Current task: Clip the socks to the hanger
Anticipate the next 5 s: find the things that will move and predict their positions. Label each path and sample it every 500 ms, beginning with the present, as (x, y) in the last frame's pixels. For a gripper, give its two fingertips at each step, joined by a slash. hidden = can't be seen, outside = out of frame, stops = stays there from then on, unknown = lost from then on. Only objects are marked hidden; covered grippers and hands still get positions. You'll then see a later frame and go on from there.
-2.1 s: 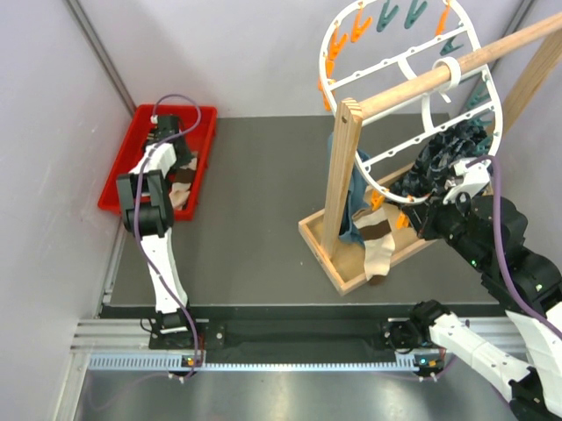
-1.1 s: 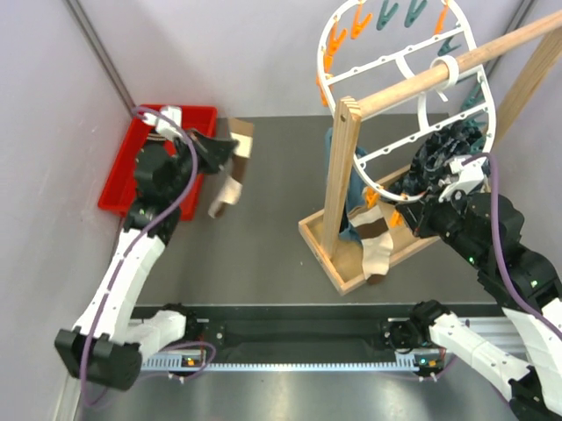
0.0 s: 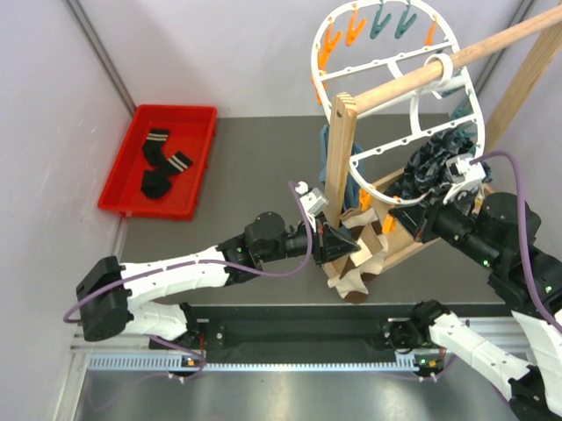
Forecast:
brown and cream striped sock: (358, 266) (361, 262) (363, 260) (365, 255) (365, 252) (364, 251) (364, 250) (363, 250) (363, 249) (372, 248) (379, 247)
white oval clip hanger: (400, 99) (397, 99) (398, 100) (399, 101) (407, 103) (415, 105) stops
orange clip: (390, 222) (388, 224) (388, 224) (388, 225) (389, 222) (391, 218) (391, 217) (388, 217) (385, 217) (395, 216) (408, 218)
orange clip: hidden hidden hidden hidden hidden hidden (434, 211) (429, 210) (422, 210) (432, 208) (442, 207)
robot's left gripper: (359, 246)/(359, 246) (363, 241)/(363, 241) (367, 239)/(367, 239) (371, 233)/(371, 233) (371, 231)/(371, 231) (366, 226)/(366, 226) (364, 225)/(364, 225) (363, 226)/(363, 226) (358, 224)/(364, 232) (387, 236)/(391, 247) (434, 249)/(453, 278)
robot's right gripper: (394, 209)/(394, 209) (393, 211)/(393, 211) (393, 212)/(393, 212) (393, 212)/(393, 212) (385, 218)/(397, 213) (415, 215)/(437, 211) (433, 215)/(452, 216) (433, 206)/(447, 206) (435, 204)/(435, 204) (438, 203)/(438, 203) (469, 197)/(476, 197)

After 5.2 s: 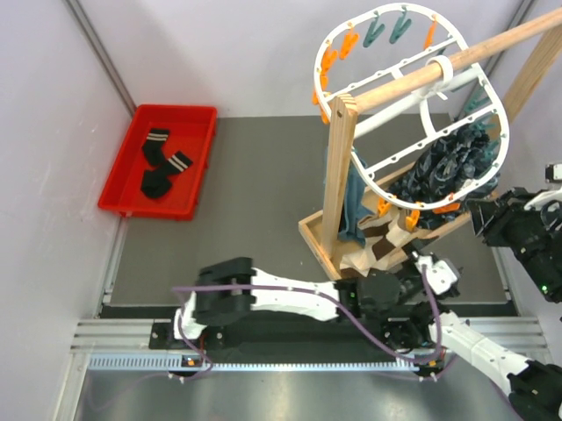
brown and cream striped sock: (382, 246) (378, 242) (377, 238) (377, 237) (376, 237) (376, 238) (374, 238) (375, 234) (377, 234) (380, 237) (383, 231)
white oval clip hanger: (412, 105) (413, 105) (414, 104) (416, 107) (423, 110) (432, 112) (432, 112) (439, 111) (450, 111) (452, 114) (445, 119)
orange clip: (413, 219) (407, 215) (400, 212) (401, 212) hidden hidden hidden hidden (397, 188) hidden (397, 185)
orange clip: (446, 207) (444, 207) (439, 209) (437, 212) (432, 211) (425, 209) (423, 210) (422, 211) (424, 210) (426, 211) (425, 215)
robot's left gripper: (438, 236)/(462, 265) (423, 202)/(451, 224) (428, 198)/(447, 214) (439, 204)/(447, 212) (438, 212)/(445, 220) (429, 211)/(436, 219) (427, 214)/(434, 221) (411, 207)/(420, 224) (419, 216)/(424, 233) (420, 214)/(428, 230) (406, 202)/(418, 218)
robot's right gripper: (472, 200)/(479, 201) (476, 205)/(484, 206) (468, 210)/(476, 210) (448, 214)/(464, 216) (441, 214)/(455, 215) (432, 212)/(448, 211) (425, 210)/(430, 210) (426, 210)/(428, 210) (426, 210)/(428, 210) (428, 212)/(431, 211) (430, 214)/(433, 214)

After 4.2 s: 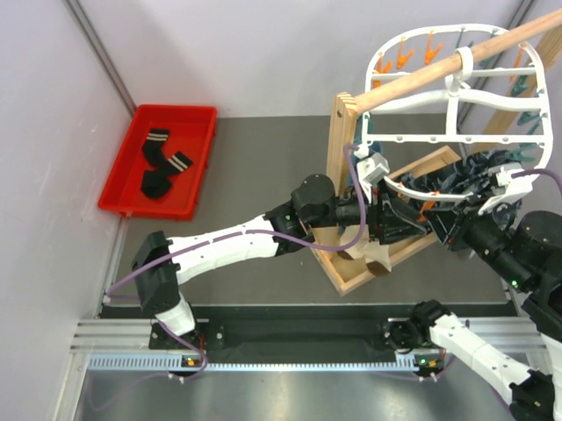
brown and cream striped sock: (378, 241) (381, 235) (385, 228) (387, 233) (385, 244) (386, 246) (384, 248) (388, 244) (385, 252) (393, 258) (393, 271)
white oval clip hanger: (456, 111) (449, 116) (443, 121) (441, 125) (439, 128) (439, 130) (444, 134) stops
wooden stand with rod: (419, 152) (419, 153) (420, 153) (422, 156) (423, 158) (425, 160) (426, 162) stops
orange clip: hidden hidden (397, 185) (398, 194) (394, 206) (393, 209) (396, 204) (399, 207) (400, 210) (418, 226) (416, 239)
orange clip: (426, 209) (425, 213) (425, 217) (424, 224) (423, 229) (423, 230) (424, 231) (420, 234) (423, 234) (441, 237) (450, 245)
robot's left gripper: (420, 213)/(426, 228) (419, 213)/(429, 231) (404, 201)/(416, 216) (409, 219)/(416, 237) (409, 239)/(410, 260) (416, 234)/(419, 253) (411, 222)/(417, 241) (421, 235)/(423, 253) (424, 245)/(424, 252) (440, 246)/(445, 254) (441, 241)/(447, 246)
robot's right gripper: (428, 210)/(431, 210) (429, 212)/(432, 211) (431, 217)/(433, 216) (433, 222)/(435, 221) (425, 231)/(427, 229) (425, 233)/(427, 231) (423, 237)/(425, 235) (423, 239)/(425, 237) (423, 241)/(425, 239) (434, 234)/(456, 232) (453, 224)/(470, 230)

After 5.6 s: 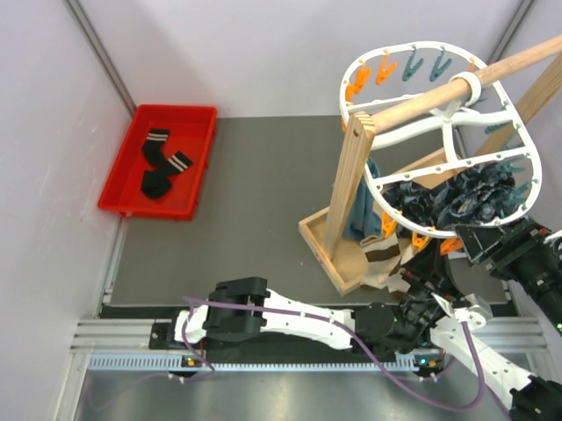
white oval clip hanger: (442, 138) (442, 136) (441, 137) (441, 137) (440, 136) (440, 135) (439, 134) (436, 131) (431, 125) stops
orange clip: (421, 240) (416, 239) (413, 238) (412, 238) (413, 237) (412, 236) (410, 236) (411, 233) (412, 228) stops
orange clip: (451, 246) (447, 245) (448, 243) (447, 243) (446, 242) (442, 242) (439, 241) (437, 239) (434, 234) stops
robot's left gripper: (439, 241)/(443, 245) (435, 240)/(440, 244) (434, 239)/(439, 243) (433, 239)/(438, 242) (433, 239)/(438, 243) (431, 238)/(435, 241) (431, 237)/(435, 241) (426, 235)/(434, 241) (380, 238)/(409, 266) (285, 224)/(305, 236) (210, 165)/(230, 163)
robot's right gripper: (460, 225)/(479, 233) (456, 226)/(474, 234) (444, 247)/(462, 252) (456, 246)/(471, 249) (450, 238)/(461, 242) (449, 232)/(457, 236) (439, 232)/(449, 236) (440, 230)/(441, 230) (439, 221)/(440, 222) stops

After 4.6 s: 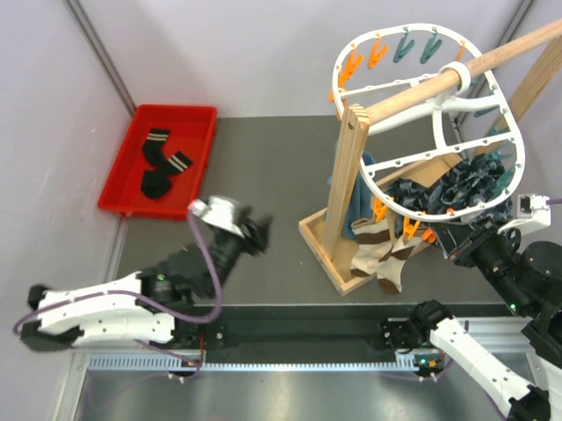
black sock with cream stripes: (164, 175) (164, 175) (164, 175) (167, 176) (170, 176) (182, 164) (267, 204) (333, 243) (373, 264) (377, 256) (379, 253)
white oval clip hanger: (429, 122) (429, 122) (429, 122) (429, 122) (429, 122) (430, 122) (431, 123) (433, 126) (437, 129) (446, 132) (448, 133)
orange clip: (410, 228) (412, 228) (411, 228) (410, 228) (409, 228) (405, 227) (398, 226) (394, 225) (393, 224) (394, 220) (395, 219)
orange clip: (431, 233) (432, 234) (431, 234) (430, 235) (430, 235) (426, 234) (419, 233) (415, 234) stops
robot's left gripper: (254, 207)/(274, 214) (193, 164)/(209, 160) (162, 155)/(174, 150) (168, 162)/(178, 157) (176, 159)/(176, 159) (183, 147)/(183, 147) (250, 173)/(250, 173) (339, 232)/(339, 232) (377, 243)/(377, 243) (383, 238)/(383, 238) (383, 237)/(383, 237)
robot's right gripper: (437, 222)/(438, 222) (438, 223)/(439, 223) (437, 223)/(439, 223) (436, 223)/(437, 223) (436, 223)/(437, 223) (431, 222)/(432, 222) (424, 222)/(425, 222) (417, 224)/(418, 224) stops

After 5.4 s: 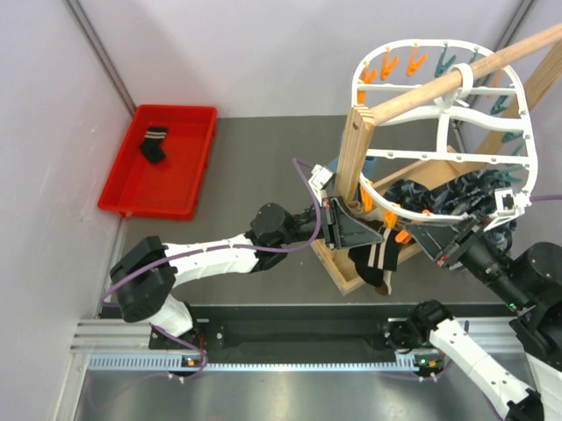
brown and cream striped sock: (385, 259) (379, 254) (375, 254) (377, 253) (379, 246) (393, 252) (385, 250) (375, 240) (369, 232) stops
black sock with cream stripes: (376, 255) (376, 252) (378, 252) (380, 253) (388, 257) (412, 256) (407, 253) (400, 239) (396, 232) stops
white oval clip hanger: (444, 129) (440, 124) (440, 125) (441, 124) (450, 123) (446, 120) (448, 117) (450, 113) stops
orange clip: (391, 218) (384, 215) (382, 214) (384, 213) (402, 216) (416, 224) (407, 220) (396, 211) (389, 202) stops
orange clip: (406, 234) (400, 231) (400, 232) (407, 223) (424, 224) (443, 226) (438, 222) (432, 212) (425, 206) (425, 207) (429, 209)
robot's left gripper: (383, 237)/(383, 237) (383, 237)/(383, 237) (383, 231)/(383, 231) (385, 231)/(385, 231) (386, 234)/(387, 238) (394, 264)/(399, 277) (406, 285)/(415, 305) (397, 223)/(413, 238) (384, 207)/(401, 220) (387, 209)/(404, 222) (388, 211)/(405, 225)
robot's right gripper: (409, 224)/(410, 224) (404, 221)/(405, 221) (403, 223)/(404, 223) (397, 232)/(402, 230) (398, 242)/(408, 238) (411, 246)/(430, 241) (410, 231)/(428, 228) (434, 224)/(452, 222) (455, 225)/(477, 227) (448, 215)/(469, 216) (452, 213)/(473, 216)

